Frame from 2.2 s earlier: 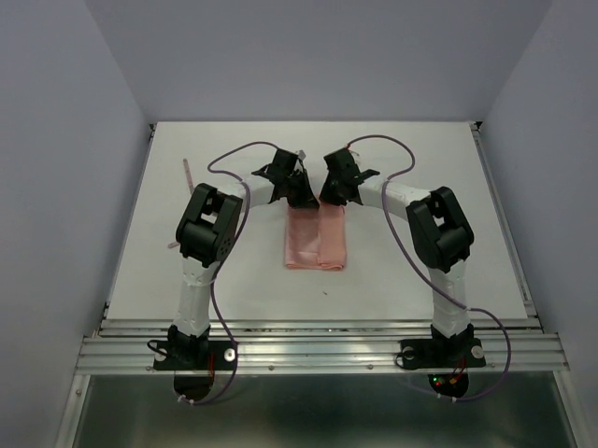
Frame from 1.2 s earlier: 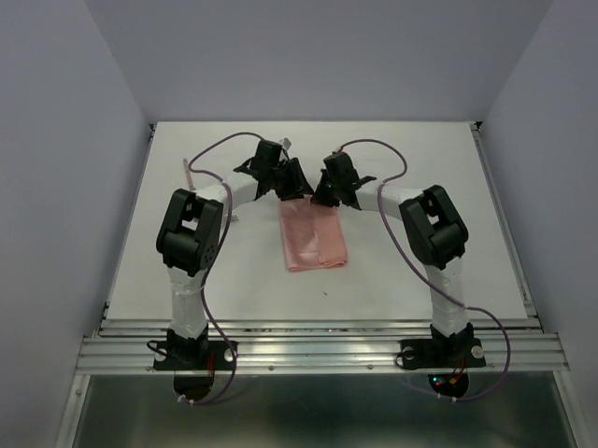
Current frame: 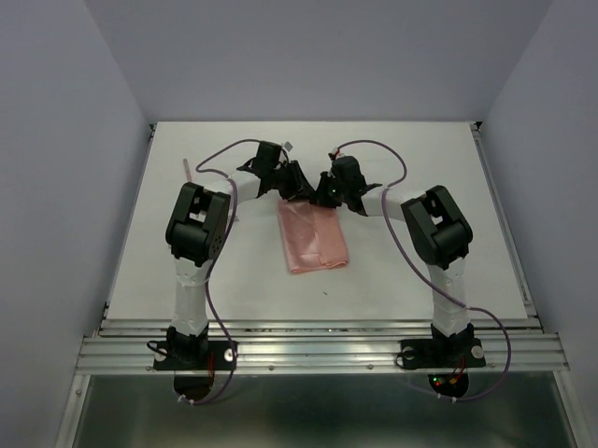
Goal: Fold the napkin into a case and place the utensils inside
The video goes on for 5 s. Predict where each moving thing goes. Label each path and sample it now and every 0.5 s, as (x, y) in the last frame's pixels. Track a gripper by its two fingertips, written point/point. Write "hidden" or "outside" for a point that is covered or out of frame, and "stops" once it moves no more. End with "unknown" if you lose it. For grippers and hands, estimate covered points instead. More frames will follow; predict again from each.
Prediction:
robot's left gripper: (311, 197)/(316, 195) (311, 200)/(311, 200) (310, 199)/(310, 199) (307, 201)/(307, 201) (306, 202)/(306, 202) (307, 203)/(307, 203) (305, 204)/(308, 202) (303, 199)/(313, 194) (310, 196)/(316, 193) (312, 198)/(312, 198) (312, 199)/(312, 199)
robot's right gripper: (309, 203)/(309, 203) (309, 205)/(309, 205) (308, 208)/(308, 208) (311, 199)/(318, 199) (326, 192)/(326, 192) (323, 196)/(323, 196) (324, 199)/(324, 199) (324, 199)/(324, 199) (324, 199)/(324, 199) (324, 199)/(324, 199) (327, 191)/(327, 191)

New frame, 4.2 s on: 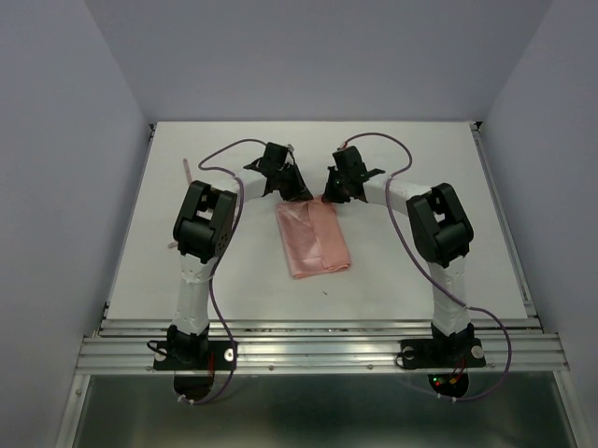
robot's right gripper: (323, 199)/(323, 199) (325, 196)/(325, 196) (327, 195)/(327, 195) (331, 204)/(331, 204) (331, 212)/(331, 212) (332, 235)/(332, 235) (332, 256)/(332, 256) (339, 250)/(339, 250) (341, 261)/(341, 261) (336, 267)/(336, 267) (342, 257)/(342, 257)

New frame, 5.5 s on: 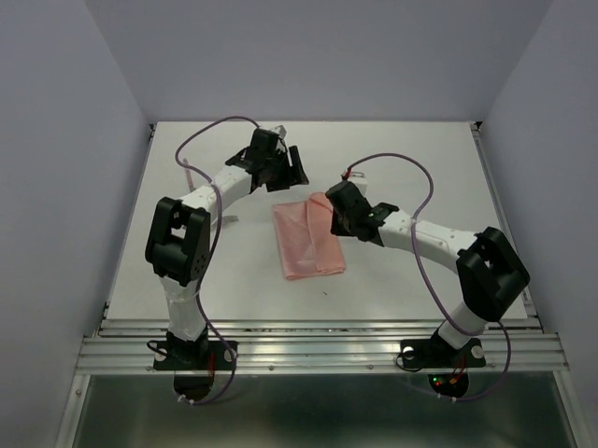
robot's left gripper: (289, 187)/(307, 182) (268, 213)/(283, 208) (273, 212)/(280, 209) (280, 207)/(280, 207) (289, 203)/(289, 203) (304, 195)/(304, 195) (319, 195)/(319, 195) (323, 197)/(323, 197) (324, 198)/(324, 198) (322, 204)/(332, 200) (321, 194)/(329, 192)
robot's right gripper: (337, 225)/(337, 225) (332, 197)/(332, 197) (324, 202)/(324, 202) (324, 201)/(324, 201) (329, 201)/(329, 201) (329, 202)/(329, 202) (326, 202)/(326, 202) (324, 204)/(324, 204) (330, 199)/(335, 201) (345, 206)/(358, 214) (339, 203)/(353, 210)

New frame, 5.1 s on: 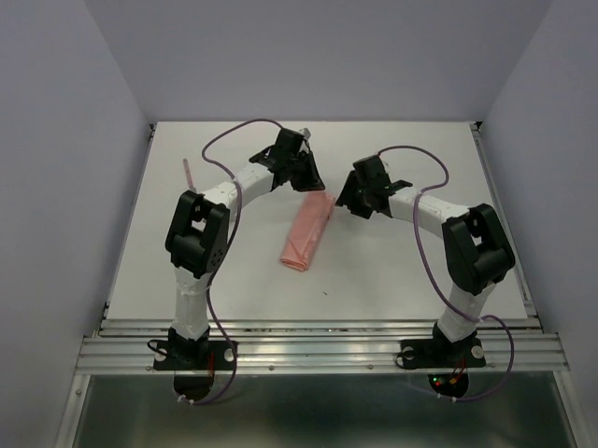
pink cloth napkin: (307, 231) (307, 230) (308, 231) (308, 236) (307, 241) stops
robot's left gripper: (322, 188)/(324, 188) (305, 190)/(305, 190) (296, 204)/(296, 204) (314, 201)/(314, 201) (302, 201)/(315, 202) (321, 195)/(343, 202) (327, 212)/(341, 218) (330, 217)/(345, 225) (336, 218)/(341, 221) (338, 220)/(338, 220) (332, 215)/(332, 215)
robot's right gripper: (337, 203)/(351, 210) (340, 206)/(347, 209) (346, 189)/(347, 190) (335, 200)/(336, 200) (357, 204)/(362, 207) (387, 227)/(399, 234) (389, 227)/(402, 235) (390, 227)/(402, 235) (390, 228)/(403, 236) (389, 230)/(402, 237) (367, 221)/(379, 223)

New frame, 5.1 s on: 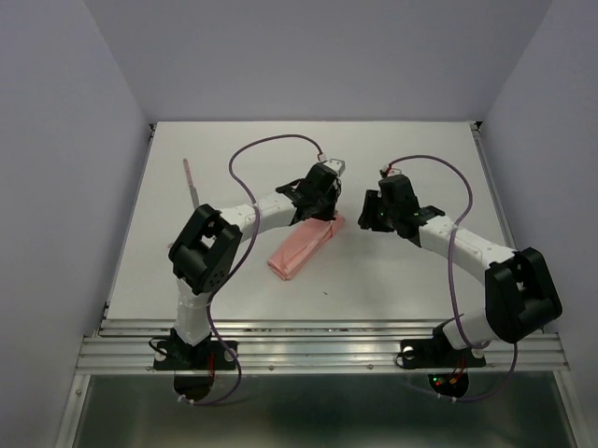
robot's left gripper: (333, 215)/(333, 215) (336, 215)/(336, 215) (335, 215)/(335, 215) (333, 214)/(333, 214) (331, 215)/(331, 215) (328, 220)/(328, 220) (327, 227)/(327, 227) (328, 227)/(328, 227) (332, 225)/(332, 225) (327, 222)/(334, 222) (331, 215)/(331, 215)
robot's right gripper: (360, 221)/(371, 222) (337, 225)/(345, 225) (334, 229)/(341, 229) (335, 224)/(339, 224) (336, 223)/(336, 223) stops

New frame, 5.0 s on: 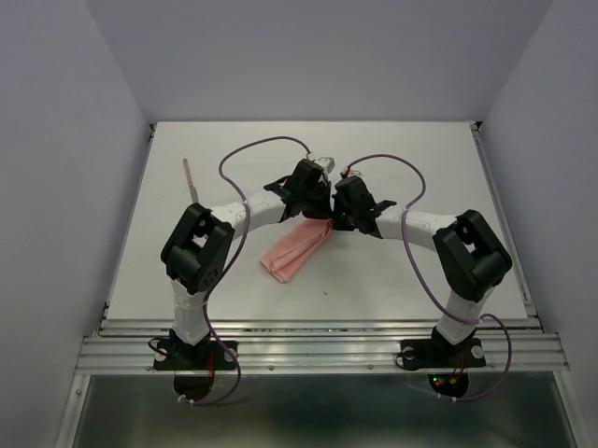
robot's left gripper: (332, 216)/(332, 216) (323, 221)/(323, 221) (329, 226)/(329, 226) (335, 224)/(335, 224) (331, 225)/(331, 225) (332, 224)/(332, 224) (335, 226)/(335, 226) (325, 221)/(325, 221) (305, 217)/(305, 217) (307, 223)/(307, 223) (315, 229)/(315, 229)

